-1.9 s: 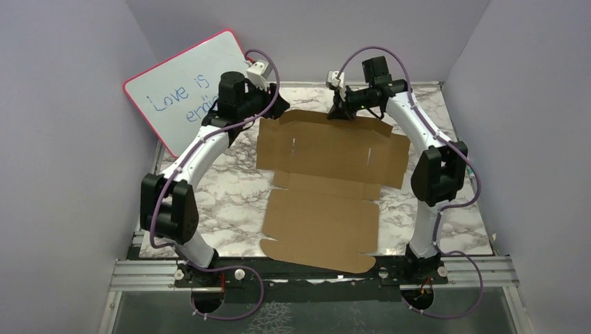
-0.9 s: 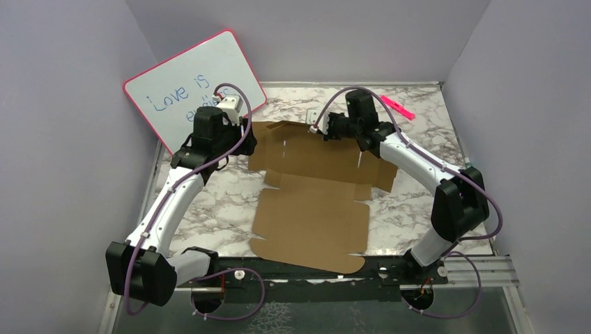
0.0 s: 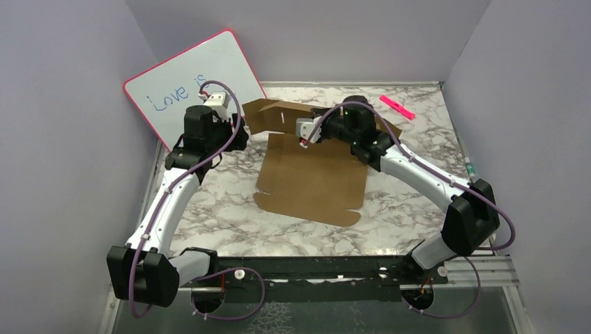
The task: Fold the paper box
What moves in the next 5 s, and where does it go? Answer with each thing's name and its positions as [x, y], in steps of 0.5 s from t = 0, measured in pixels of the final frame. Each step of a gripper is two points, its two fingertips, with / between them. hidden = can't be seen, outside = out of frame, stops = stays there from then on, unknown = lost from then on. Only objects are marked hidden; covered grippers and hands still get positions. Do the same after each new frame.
brown cardboard box: [316, 161] [315, 167] [314, 167] [314, 167] [313, 167] [309, 166] [308, 179] [321, 185] [318, 184] [315, 177] [315, 175]
robot's left gripper: [229, 134]/[247, 135] [227, 136]/[245, 135] [226, 121]/[244, 119] [239, 113]/[254, 114] [252, 111]/[255, 112] [254, 114]/[254, 114] [251, 124]/[251, 124] [252, 146]/[253, 146] [247, 146]/[253, 145] [233, 123]/[244, 122] [259, 127]/[264, 126]
robot's right gripper: [310, 111]/[310, 111] [310, 128]/[310, 127] [311, 125]/[311, 124] [310, 124]/[311, 124] [310, 124]/[310, 124] [309, 120]/[309, 120] [309, 120]/[309, 120] [307, 128]/[307, 127] stops

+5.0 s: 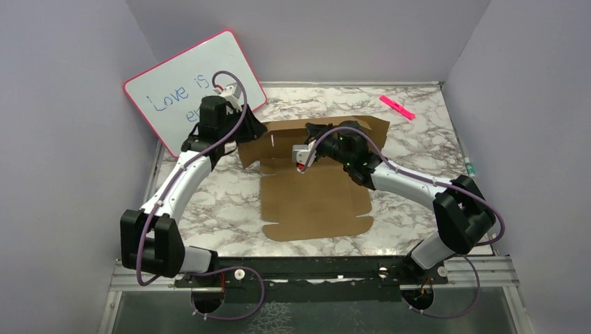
robot's left gripper: [260, 128]/[265, 127] [269, 140]/[273, 139] [260, 153]/[266, 151] [248, 157]/[258, 153] [251, 168]/[263, 162] [261, 165]/[272, 159] [274, 162]/[284, 159] [270, 160]/[283, 157] [239, 149]/[257, 145] [227, 148]/[245, 148] [245, 146]/[246, 146]
robot's right gripper: [305, 125]/[305, 125] [304, 131]/[304, 131] [304, 139]/[304, 139] stops

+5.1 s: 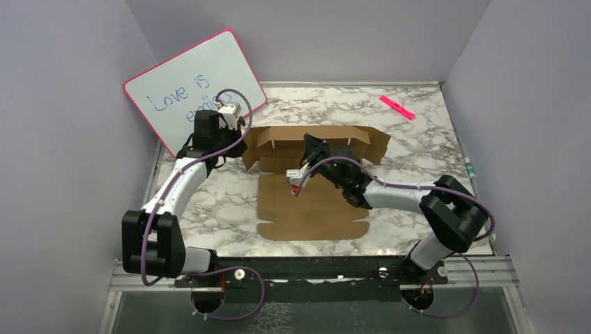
brown cardboard box: [314, 180] [318, 179] [330, 176] [327, 180] stops
robot's left gripper: [245, 145]/[246, 146] [250, 152]/[250, 152] [264, 160]/[264, 160] [269, 157]/[269, 157] [280, 159]/[281, 159] [276, 161]/[286, 161] [257, 143]/[277, 147] [236, 142]/[259, 148] [254, 145]/[273, 155] [259, 148]/[278, 155] [266, 149]/[284, 156]

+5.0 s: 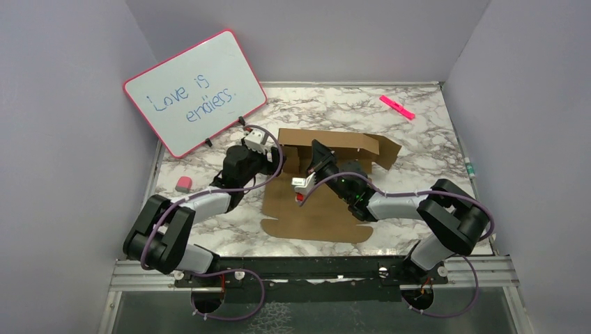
brown cardboard box: [324, 183] [320, 182] [319, 182] [317, 181] [315, 181] [315, 181] [314, 183] [312, 187] stops
robot's left gripper: [267, 149]/[285, 156] [269, 149]/[283, 153] [270, 148]/[283, 150] [271, 146]/[282, 145] [271, 145]/[275, 144] [270, 145]/[274, 144] [269, 146]/[273, 145] [260, 150]/[275, 145] [254, 161]/[274, 158] [254, 165]/[276, 162] [260, 154]/[280, 152]

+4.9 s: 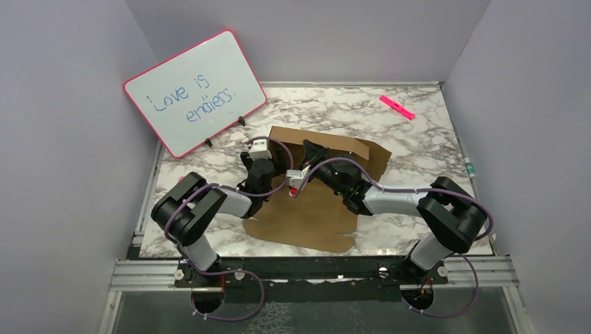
brown cardboard box: [311, 187] [311, 187] [310, 187] [307, 187] [305, 187] [298, 188] [295, 191] stops
robot's left gripper: [259, 156]/[281, 154] [261, 153]/[275, 151] [260, 150]/[273, 148] [264, 148]/[270, 147] [259, 151]/[266, 148] [248, 155]/[266, 149] [249, 170]/[270, 164] [242, 167]/[266, 161] [219, 142]/[246, 136] [227, 146]/[253, 143] [236, 147]/[259, 146]
robot's right gripper: [302, 142]/[302, 142] [302, 142]/[302, 142] [302, 142]/[302, 142] [301, 143]/[301, 142] [297, 143]/[297, 143] [298, 146]/[299, 140] [298, 151]/[300, 136] [303, 148]/[315, 125] [318, 144]/[342, 131] [319, 137]/[340, 136] [314, 144]/[326, 145]

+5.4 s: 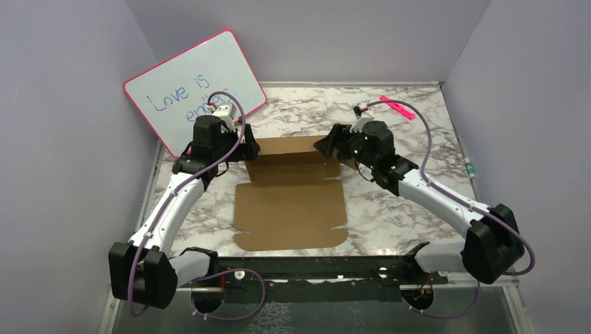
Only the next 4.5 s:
brown cardboard box: [294, 192] [294, 191] [294, 191] [289, 189] [281, 180] [274, 171] [272, 169] [270, 166] stops
robot's left gripper: [234, 147]/[257, 146] [237, 141]/[262, 142] [282, 165]/[305, 174] [300, 184]/[320, 197] [304, 178]/[325, 190] [305, 171]/[327, 181] [301, 162]/[318, 167] [291, 161]/[306, 164] [291, 168]/[306, 170] [292, 168]/[307, 171]
robot's right gripper: [315, 143]/[332, 143] [344, 140]/[366, 134] [351, 143]/[369, 139] [351, 147]/[353, 146] [346, 150]/[347, 150] [344, 152]/[345, 152] [343, 153]/[344, 152] [341, 155]/[342, 153] [352, 141]/[360, 136] [337, 162]/[344, 158]

